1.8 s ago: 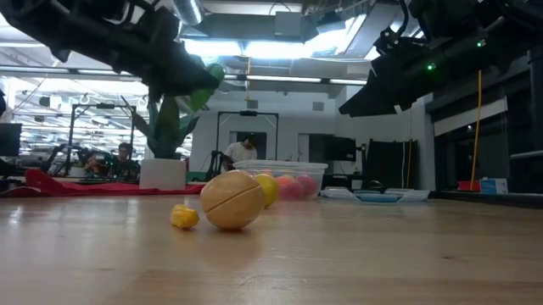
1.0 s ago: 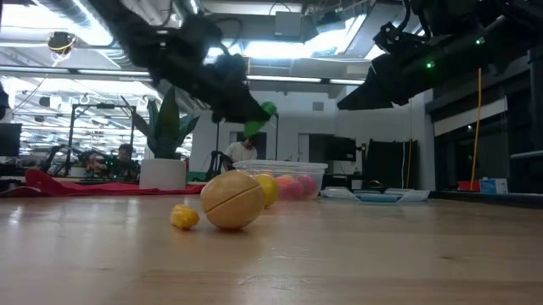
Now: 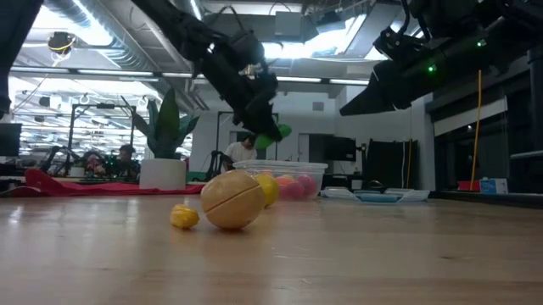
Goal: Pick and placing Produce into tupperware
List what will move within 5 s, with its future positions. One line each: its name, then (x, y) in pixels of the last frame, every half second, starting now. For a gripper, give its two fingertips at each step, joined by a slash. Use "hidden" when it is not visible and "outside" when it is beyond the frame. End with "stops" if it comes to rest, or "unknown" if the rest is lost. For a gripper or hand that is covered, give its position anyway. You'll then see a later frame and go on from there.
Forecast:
robot's left gripper: (275, 139)/(279, 139) (272, 159)/(276, 160) (271, 152)/(276, 153) (256, 105)/(258, 104) (208, 72)/(206, 67) (176, 81)/(168, 75) (165, 96)/(155, 92) (152, 85)/(138, 81) (151, 87)/(136, 84) (149, 92)/(134, 90) (149, 92)/(134, 90)
robot's right gripper: (340, 113)/(347, 114) (341, 116)/(348, 116) (342, 117)/(348, 117) (348, 128)/(349, 127) (339, 108)/(342, 113) (327, 69)/(332, 81) (290, 81)/(300, 91) (247, 74)/(276, 92) (247, 119)/(281, 132) (250, 157)/(287, 166) (247, 171)/(286, 180)

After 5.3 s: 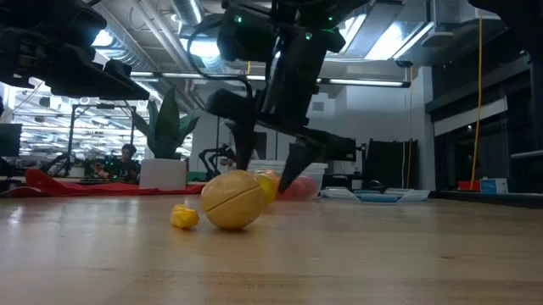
yellow toy lemon: (260, 191) (260, 191) (266, 191) (269, 191) (270, 191) (278, 152) (297, 118) (320, 103) (343, 88) (339, 89) (328, 92)
robot's left gripper: (148, 95)/(133, 93) (147, 97)/(132, 95) (146, 99)/(131, 97) (146, 100)/(131, 98) (146, 100)/(131, 98) (146, 100)/(131, 98) (147, 98)/(132, 95) (149, 92)/(135, 88) (151, 91)/(138, 85) stops
robot's right gripper: (240, 180)/(279, 190) (244, 201)/(284, 207) (245, 201)/(284, 207) (253, 203)/(284, 206) (255, 203)/(282, 205) (256, 163)/(278, 168) (292, 103)/(306, 108) (327, 136)/(339, 139) (333, 98)/(338, 108) (334, 74)/(335, 84) (333, 90)/(340, 98)

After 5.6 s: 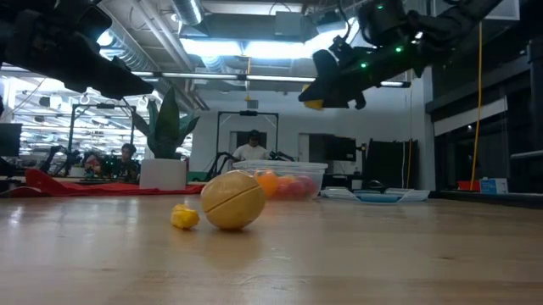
yellow toy lemon: (315, 97) (298, 97) (291, 120) (291, 134) (289, 153) (290, 168) (294, 171) stops
robot's left gripper: (152, 88)/(140, 82) (152, 89)/(140, 83) (152, 89)/(140, 84) (151, 93)/(139, 87) (151, 93)/(138, 88) (151, 93)/(138, 88) (151, 93)/(138, 88) (151, 93)/(138, 88) (151, 93)/(138, 88) (152, 81)/(138, 72) (140, 75)/(120, 66)
robot's right gripper: (300, 101)/(310, 107) (284, 97)/(293, 103) (280, 127)/(288, 132) (281, 135)/(289, 139) (280, 165)/(288, 167) (280, 167)/(293, 168) (285, 169)/(297, 170) (285, 168)/(298, 166) (275, 134)/(285, 138) (300, 95)/(304, 103) (310, 88)/(309, 101)

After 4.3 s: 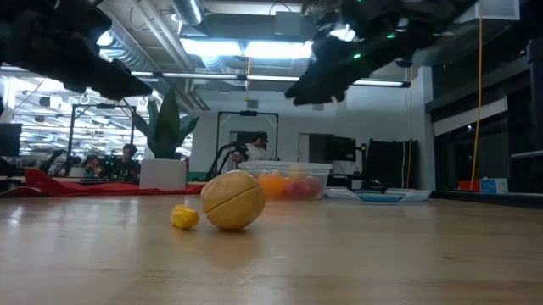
small yellow toy corn: (184, 217) (184, 217) (184, 217) (184, 217) (184, 217) (184, 217) (184, 217) (184, 217) (184, 217) (178, 199) (164, 154)
tan toy potato: (232, 200) (232, 200) (232, 200) (232, 200) (232, 200) (232, 200) (232, 200) (234, 200) (237, 201) (242, 201) (248, 202)
robot's left gripper: (151, 91)/(139, 85) (151, 81)/(138, 73) (135, 69)/(110, 58) (153, 68)/(137, 59) (168, 89)/(149, 81) (188, 118)/(164, 116) (197, 160)/(175, 160) (191, 191)/(164, 193) (179, 225)/(152, 228) (165, 228)/(164, 228) (153, 185)/(151, 185)
robot's right gripper: (285, 98)/(292, 106) (308, 94)/(311, 104) (315, 78)/(309, 95) (320, 87)/(313, 107) (326, 83)/(315, 105) (333, 96)/(321, 116) (342, 95)/(326, 117) (354, 87)/(331, 112) (368, 78)/(339, 107) stops

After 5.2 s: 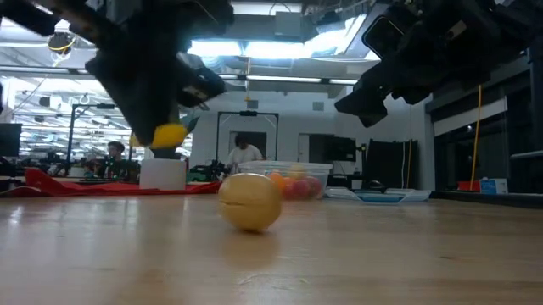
small yellow toy corn: (159, 136) (169, 76) (177, 59) (184, 53) (192, 47) (195, 61) (198, 76) (208, 88) (241, 94) (255, 98) (264, 102)
robot's left gripper: (154, 146)/(152, 146) (169, 80)/(169, 80) (179, 49)/(179, 48) (174, 28)/(174, 28) (195, 47)/(195, 47) (197, 74)/(197, 74) (198, 80)/(198, 80) (208, 90)/(208, 90) (242, 94)/(242, 94) (263, 105)/(263, 105) (275, 99)/(276, 99)
robot's right gripper: (367, 78)/(338, 107) (368, 81)/(339, 109) (364, 78)/(336, 104) (359, 72)/(331, 96) (349, 78)/(326, 100) (346, 81)/(325, 101) (345, 79)/(324, 100) (345, 80)/(324, 100) (331, 87)/(317, 103) (369, 83)/(353, 97) (392, 84)/(373, 100)

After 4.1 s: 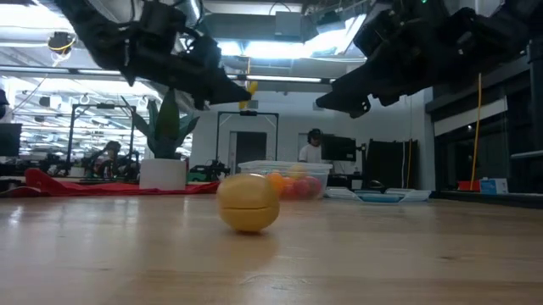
small yellow toy corn: (248, 95) (256, 99) (265, 103) (274, 107) (281, 134) (287, 151) (291, 162) (295, 173) stops
robot's left gripper: (248, 97)/(248, 97) (266, 105)/(266, 105) (275, 99)/(275, 99) (275, 108)/(275, 108) (284, 133)/(284, 133) (284, 153)/(284, 153) (285, 155)/(285, 155) (290, 150)/(292, 150) (282, 121)/(280, 118) (248, 77)/(246, 73) (194, 66)/(190, 63)
robot's right gripper: (333, 86)/(317, 103) (380, 81)/(363, 96) (392, 84)/(373, 100) (392, 85)/(374, 101) (396, 100)/(377, 117) (397, 103)/(378, 120) (397, 105)/(379, 121) (397, 104)/(378, 121) (396, 103)/(379, 121) (407, 77)/(380, 97) (394, 61)/(363, 84)

